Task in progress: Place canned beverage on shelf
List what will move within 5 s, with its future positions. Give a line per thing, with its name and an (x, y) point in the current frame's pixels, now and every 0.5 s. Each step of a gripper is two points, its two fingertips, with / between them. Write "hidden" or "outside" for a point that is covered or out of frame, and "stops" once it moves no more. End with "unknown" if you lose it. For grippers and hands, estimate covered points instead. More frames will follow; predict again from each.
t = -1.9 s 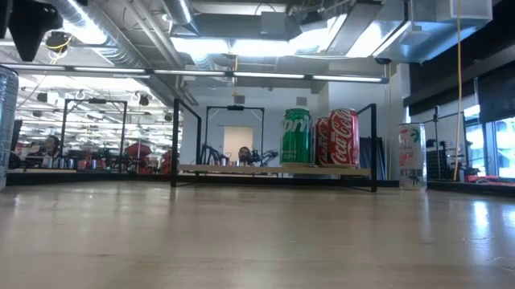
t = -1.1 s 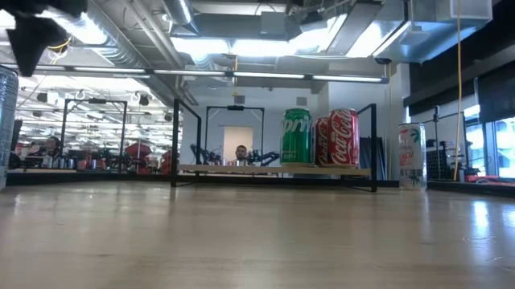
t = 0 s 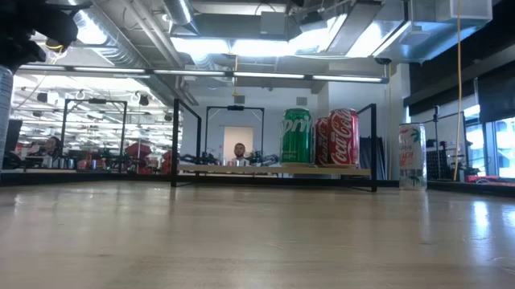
white slim Celsius can: (0, 125) (39, 88) (104, 53) (217, 38) (267, 31) (269, 34) (267, 42) (257, 69) (259, 108) (259, 125) (259, 127)
robot's left gripper: outside (1, 69)/outside (109, 31)/(109, 11) (207, 22)/(217, 4) (248, 19)/(261, 2) (260, 18)/(273, 3) (264, 21)/(278, 7) (250, 55)/(262, 48) (252, 92)/(263, 86) (252, 109)/(264, 105) (254, 109)/(266, 105)
robot's right gripper: outside/(266, 1) outside/(317, 15) outside outside/(335, 20) (310, 40)/(310, 41) (301, 56)/(300, 57) (294, 58)/(293, 59) (325, 24)/(325, 24) (336, 45)/(336, 45) (336, 49)/(336, 49) (337, 50)/(337, 50)

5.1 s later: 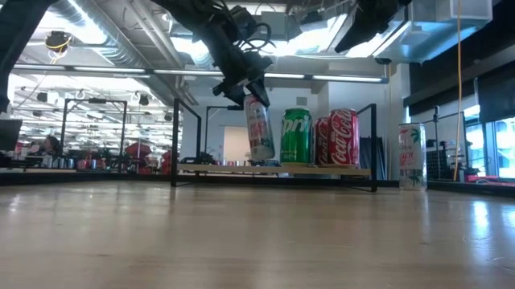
white slim Celsius can: (413, 157) (413, 157) (413, 157) (413, 157) (413, 157) (413, 157) (413, 157) (413, 157) (413, 157) (414, 157) (418, 144)
robot's left gripper: (254, 109)/(267, 104) (257, 115)/(271, 109) (255, 116)/(272, 109) (257, 114)/(274, 107) (261, 99)/(278, 90) (250, 47)/(265, 33) (230, 53)/(239, 40) (235, 48)/(239, 35) (236, 47)/(238, 35) (235, 48)/(238, 37) (233, 50)/(237, 40)
robot's right gripper: (337, 50)/(337, 51) (339, 52)/(339, 53) (341, 54)/(341, 54) (341, 54)/(340, 54) (340, 54)/(340, 54) (340, 58)/(340, 58) (379, 86)/(385, 85) (391, 113)/(411, 109) (395, 134)/(417, 125) (403, 138)/(417, 133) (407, 123)/(422, 121)

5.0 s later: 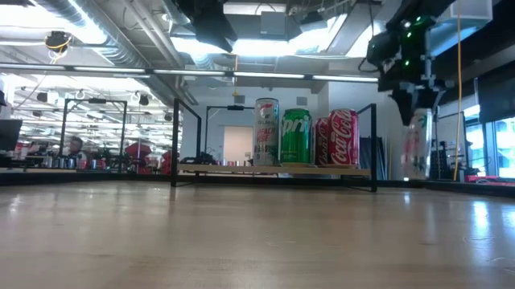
white slim Celsius can: (418, 144) (420, 132) (352, 101) (336, 116) (320, 131) (305, 142) (298, 146) stops
robot's left gripper: (233, 50)/(237, 40) (231, 51)/(237, 43) (235, 49)/(239, 39) (226, 56)/(228, 41) (224, 54)/(226, 36) (227, 50)/(227, 32) (227, 49)/(228, 29) (232, 46)/(235, 25) (276, 47)/(287, 28) (293, 96)/(313, 84) (295, 119)/(316, 110)
robot's right gripper: (407, 123)/(422, 121) (410, 108)/(419, 110) (353, 75)/(360, 83) (316, 85)/(319, 91) (316, 104)/(315, 108) (305, 113)/(305, 115) (298, 114)/(298, 118) (308, 78)/(307, 86) (363, 33)/(355, 50) (397, 32)/(385, 50) (400, 31)/(387, 49)

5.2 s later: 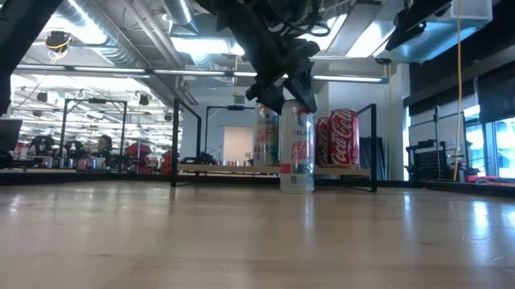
white slim Celsius can: (298, 146) (292, 104) (267, 81) (247, 81) (257, 100) (260, 122) (257, 128) (257, 128) (258, 128) (260, 128) (263, 128)
robot's left gripper: (295, 120)/(313, 113) (295, 97)/(308, 89) (255, 47)/(265, 36) (245, 60)/(253, 51) (257, 77)/(265, 71) (259, 98)/(266, 92) (257, 103)/(267, 96) (263, 97)/(273, 90) (241, 81)/(250, 73) (230, 125)/(238, 123) (243, 121)/(253, 119)
robot's right gripper: (400, 31)/(387, 49) (397, 31)/(385, 48) (379, 29)/(369, 43) (370, 29)/(362, 41) (371, 34)/(367, 46) (368, 38)/(365, 50) (365, 41)/(363, 53) (364, 44)/(362, 56) stops

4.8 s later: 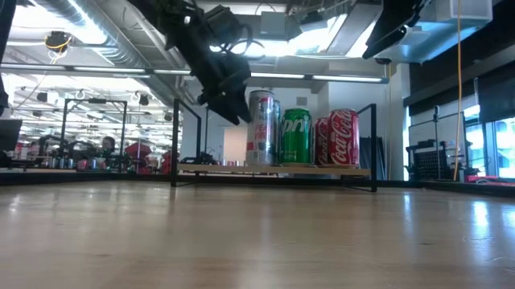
robot's left gripper: (239, 124)/(249, 123) (247, 112)/(257, 108) (242, 42)/(250, 31) (231, 41)/(239, 16) (214, 35)/outside (109, 6)/outside outside outside stops
robot's right gripper: (367, 46)/(364, 58) (366, 46)/(364, 58) (361, 43)/(360, 55) (365, 48)/(363, 60) (397, 24)/(381, 51) outside/(380, 29) outside/(382, 26) outside/(380, 29) (392, 2)/(373, 31) (387, 16)/(369, 42) (388, 17)/(368, 43)

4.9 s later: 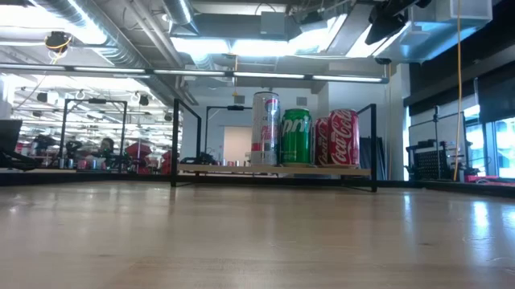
white and orange slim can: hidden hidden hidden hidden (247, 6) (240, 23) (226, 59) (230, 104) (234, 120) (237, 131) (237, 132)
robot's left gripper: outside outside outside outside outside outside (223, 41)/(229, 34) (228, 84)/(233, 78) (237, 114)/(241, 110) (239, 114)/(242, 109) (239, 110)/(243, 106)
robot's right gripper: (388, 17)/(368, 43) (389, 16)/(370, 43) outside/(345, 9) (296, 9)/(295, 11) (287, 21)/(287, 21) (275, 16)/(275, 17) (304, 50)/(304, 50) (324, 77)/(324, 77) stops

